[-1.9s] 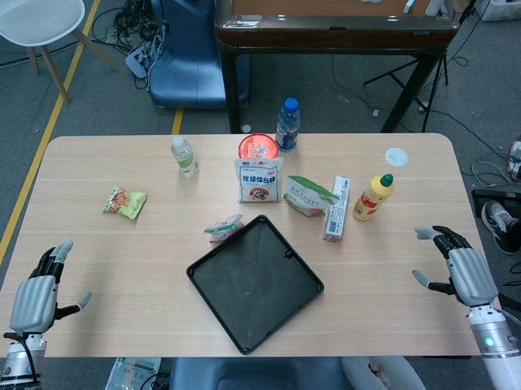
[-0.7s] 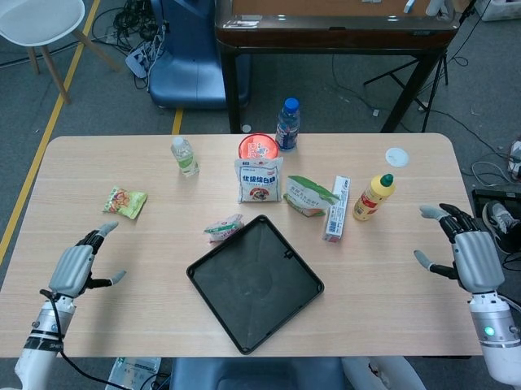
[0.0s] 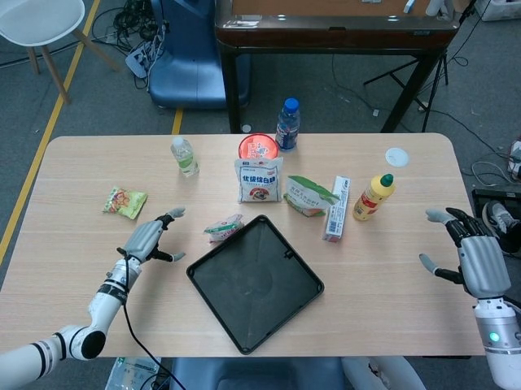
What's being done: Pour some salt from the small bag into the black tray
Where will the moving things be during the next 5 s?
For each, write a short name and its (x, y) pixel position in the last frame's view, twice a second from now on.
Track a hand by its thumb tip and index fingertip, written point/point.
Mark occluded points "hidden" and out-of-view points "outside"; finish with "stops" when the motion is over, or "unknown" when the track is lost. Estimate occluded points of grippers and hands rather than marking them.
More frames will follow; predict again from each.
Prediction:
small pink and green salt bag: (224, 228) (224, 228) (224, 228) (224, 228) (222, 227) (212, 224) (204, 225) (210, 243) (212, 256) (207, 255) (205, 254)
left robot hand: (184, 254)/(184, 209) (208, 251)/(207, 207) (223, 246)/(220, 204) (231, 241)/(226, 204) (229, 238)/(227, 209) (217, 234)/(217, 210) (202, 230)/(209, 208) (207, 245)/(218, 219) (208, 257)/(228, 235) (203, 257)/(227, 239) (201, 256)/(225, 236)
right robot hand: (421, 255)/(427, 211) (424, 256)/(430, 212) (426, 256)/(433, 213) (429, 257)/(436, 213) (430, 257)/(437, 214) (427, 256)/(435, 213) (423, 255)/(429, 211) stops

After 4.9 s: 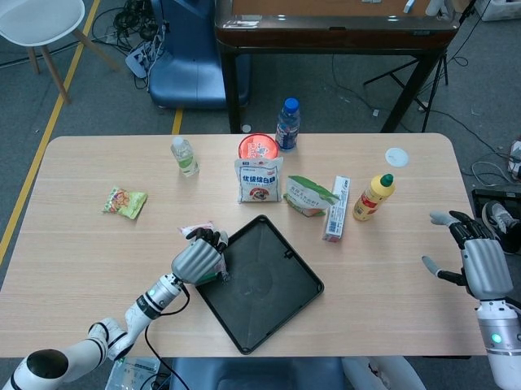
small pink and green salt bag: (204, 253) (208, 257) (207, 247) (200, 237) (192, 232) (193, 234) (199, 237) (204, 237) (208, 238) stops
left robot hand: (199, 256)/(225, 238) (205, 257)/(225, 230) (205, 251)/(216, 221) (199, 244)/(206, 212) (193, 242)/(199, 209) (195, 245)/(200, 210) (202, 247)/(204, 206) (208, 247)/(207, 204) (213, 247)/(212, 203) stops

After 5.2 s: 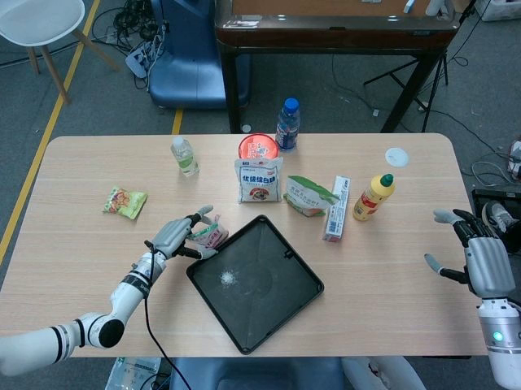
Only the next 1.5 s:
left robot hand: (217, 252)/(212, 207) (223, 259)/(221, 212) (205, 253)/(205, 202) (160, 234)/(154, 186)

